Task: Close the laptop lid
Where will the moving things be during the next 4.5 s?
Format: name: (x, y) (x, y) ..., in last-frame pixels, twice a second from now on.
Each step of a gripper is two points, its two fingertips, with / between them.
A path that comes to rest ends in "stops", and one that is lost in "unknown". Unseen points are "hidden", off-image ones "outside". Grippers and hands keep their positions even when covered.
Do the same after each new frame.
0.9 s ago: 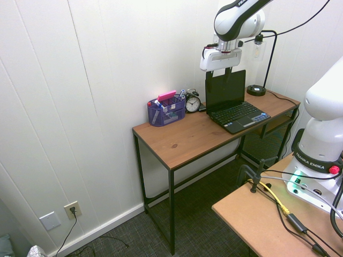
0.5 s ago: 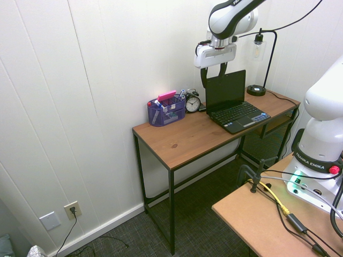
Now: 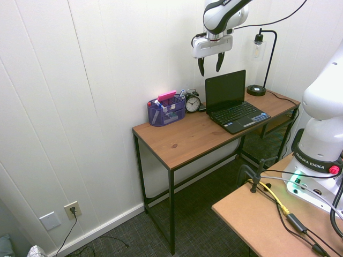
black laptop: (233, 103) (233, 103) (233, 103) (233, 103) (233, 103) (235, 107) (238, 111) (239, 114) stops
robot gripper: (203, 76)/(218, 72) (212, 70)/(226, 66) (216, 72)/(227, 70) (221, 75)/(226, 74) (225, 79)/(226, 79) (234, 85)/(235, 85) (242, 92)/(244, 92) (251, 105)/(253, 105) (258, 115)/(260, 115) (260, 112)/(261, 112)

